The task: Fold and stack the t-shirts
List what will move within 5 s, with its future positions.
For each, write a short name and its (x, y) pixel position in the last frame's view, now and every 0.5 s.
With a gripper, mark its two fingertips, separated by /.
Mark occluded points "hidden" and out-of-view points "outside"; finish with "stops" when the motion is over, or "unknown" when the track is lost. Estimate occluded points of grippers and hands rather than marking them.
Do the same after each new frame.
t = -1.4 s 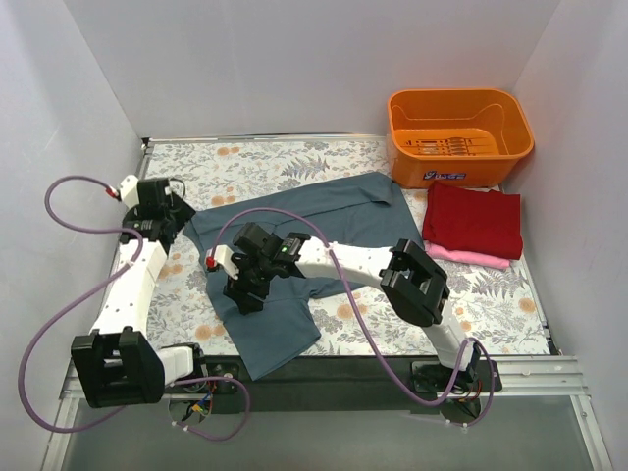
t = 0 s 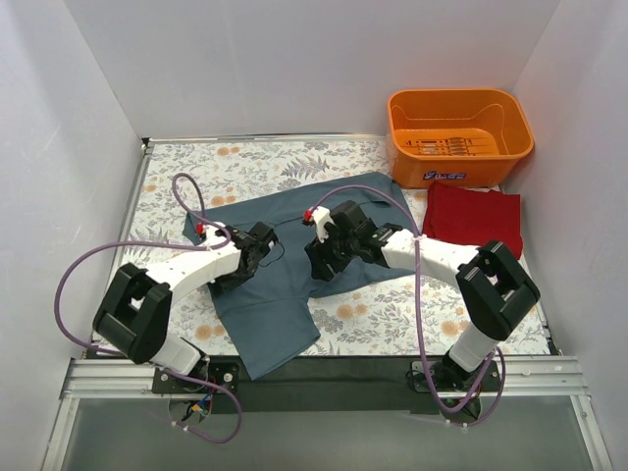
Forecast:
blue-grey t-shirt: (298, 255) (294, 259) (289, 263) (285, 267) (283, 270) (283, 273) (283, 273) (283, 273) (285, 272) stops
robot's left gripper: (219, 289)/(227, 273) (202, 273)/(205, 257) (205, 247)/(208, 234) (191, 247)/(194, 232) (172, 236)/(175, 211) (183, 267)/(186, 242) (184, 271)/(187, 246) (184, 271)/(187, 246) (182, 272)/(184, 248) (189, 259)/(191, 238) (190, 222)/(191, 210)
robot's right gripper: (313, 274)/(323, 262) (312, 285)/(318, 275) (296, 322)/(299, 313) (267, 345)/(267, 335) (279, 297)/(285, 282) (362, 212)/(378, 208) (376, 224)/(390, 227) (373, 217)/(382, 221) (383, 217)/(383, 217) (392, 205)/(392, 205) (395, 203)/(395, 203)

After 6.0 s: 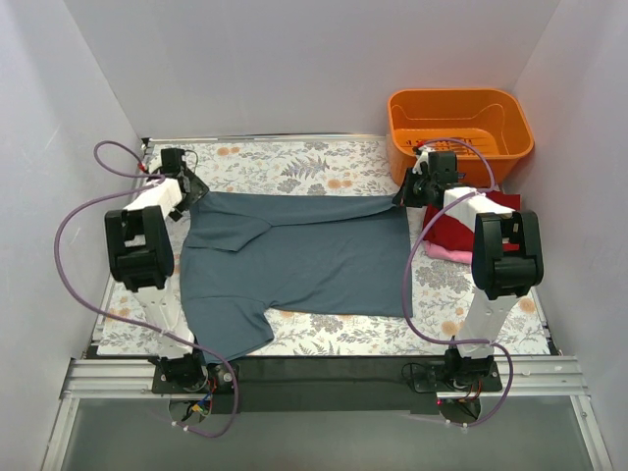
robot's left gripper: (192, 213)/(196, 191) (191, 240)/(196, 212) (199, 237)/(204, 219) (203, 235)/(206, 226) (203, 230)/(203, 230) (203, 229)/(203, 229) (208, 247)/(208, 247) (207, 263)/(207, 262) stops
robot's right gripper: (395, 199)/(395, 199) (392, 199)/(392, 199) (391, 202)/(391, 202) (391, 202)/(391, 202) (391, 204)/(391, 204) (393, 201)/(393, 201) (394, 200)/(394, 200) (396, 202)/(396, 202) (399, 209)/(399, 209) (398, 219)/(406, 220) (390, 215)/(399, 215)

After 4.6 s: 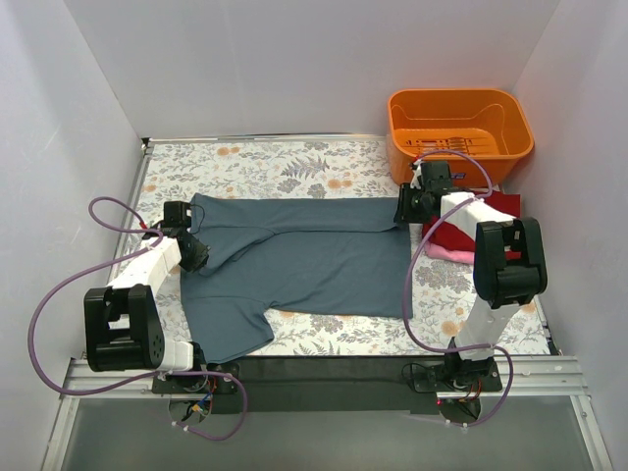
robot's left gripper: (205, 260)/(205, 260) (205, 259)/(205, 259) (203, 257)/(203, 257) (194, 252)/(197, 235) (236, 251)/(248, 239) (239, 253)/(247, 247) (245, 250)/(245, 250) (259, 245)/(259, 245) (246, 259)/(257, 246) (217, 275)/(222, 256) (220, 267)/(227, 247)
robot's right gripper: (396, 218)/(405, 219) (389, 214)/(397, 214) (389, 222)/(397, 223) (390, 224)/(399, 224) (379, 213)/(392, 212) (368, 230)/(381, 228) (368, 231)/(381, 229) (368, 230)/(381, 229) (364, 232)/(376, 230) (346, 240)/(357, 236) (342, 245)/(352, 241)

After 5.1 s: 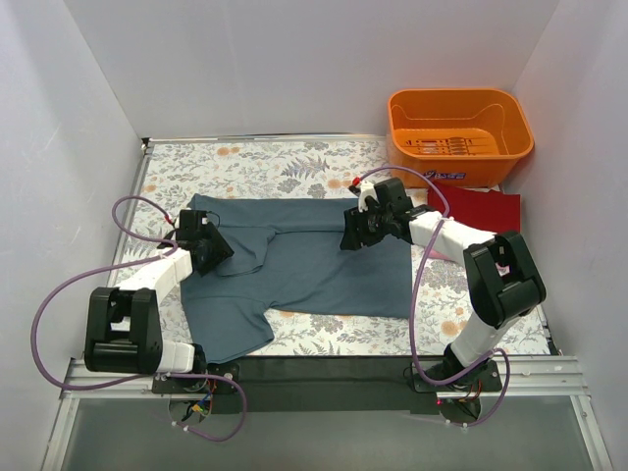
robot's left gripper: (224, 265)/(229, 250) (228, 262)/(230, 255) (226, 262)/(227, 258) (210, 274)/(212, 268) (228, 265)/(241, 247) (251, 268)/(264, 260) (246, 259)/(256, 253) (236, 246)/(244, 238) (261, 244)/(270, 238) (260, 260)/(264, 258) (256, 258)/(257, 258)
robot's right gripper: (341, 245)/(352, 241) (338, 249)/(348, 245) (337, 249)/(346, 245) (335, 251)/(344, 247) (335, 251)/(345, 247) (336, 251)/(346, 246) (336, 251)/(346, 246) (336, 251)/(346, 246) (335, 251)/(345, 247) (332, 250)/(341, 246) (315, 251)/(323, 248)

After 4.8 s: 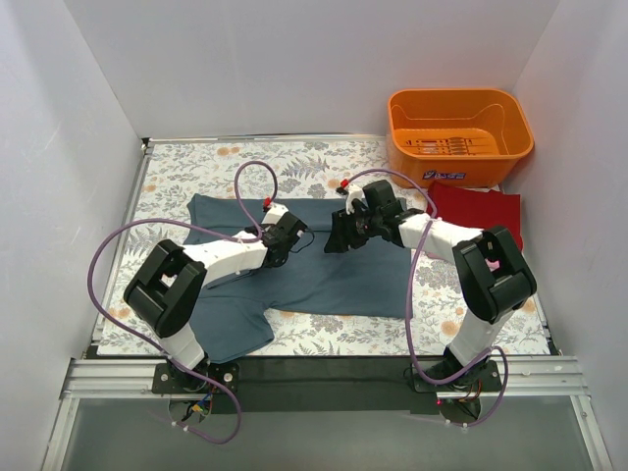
blue-grey t-shirt: (286, 267) (286, 267) (286, 267) (286, 267) (286, 267) (286, 267) (286, 267) (286, 267) (286, 267) (286, 267) (279, 257)
robot's left gripper: (258, 259)/(260, 258) (250, 251)/(250, 251) (252, 251)/(252, 251) (254, 252)/(254, 252) (255, 252)/(255, 252) (253, 253)/(256, 250) (230, 245)/(236, 236) (225, 256)/(231, 247) (219, 248)/(231, 230) (209, 217)/(215, 201) (195, 218)/(196, 201)
robot's right gripper: (325, 249)/(333, 245) (293, 252)/(299, 250) (267, 252)/(272, 251) (259, 254)/(265, 254) (258, 248)/(262, 249) (256, 248)/(256, 248) (262, 249)/(262, 249) (275, 253)/(275, 253) (311, 217)/(321, 216) (380, 210)/(390, 211) (375, 207)/(386, 208)

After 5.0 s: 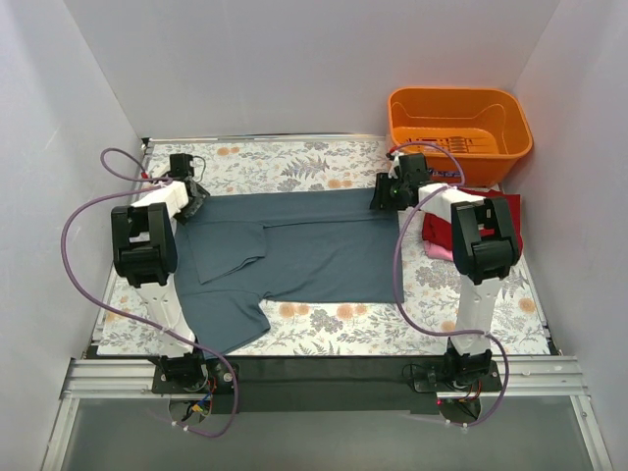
blue-grey t-shirt: (279, 257) (275, 251) (273, 246) (273, 246) (274, 245) (275, 245) (275, 246) (277, 249) (274, 242) (273, 237) (273, 235)
robot's left gripper: (193, 217)/(194, 201) (189, 211)/(190, 189) (177, 269)/(176, 243) (183, 291)/(183, 268) (181, 282)/(182, 274) (184, 279)/(184, 277) (186, 279)/(186, 277) (185, 283)/(185, 282) (175, 265)/(175, 263) (178, 255)/(178, 253) (182, 255)/(183, 253)
robot's right gripper: (373, 205)/(384, 206) (364, 197)/(375, 196) (364, 228)/(379, 225) (380, 271)/(395, 268) (386, 283)/(399, 281) (389, 289)/(399, 288) (386, 287)/(395, 287) (393, 287)/(393, 287) (394, 254)/(394, 254) (392, 233)/(392, 233) (389, 228)/(389, 228)

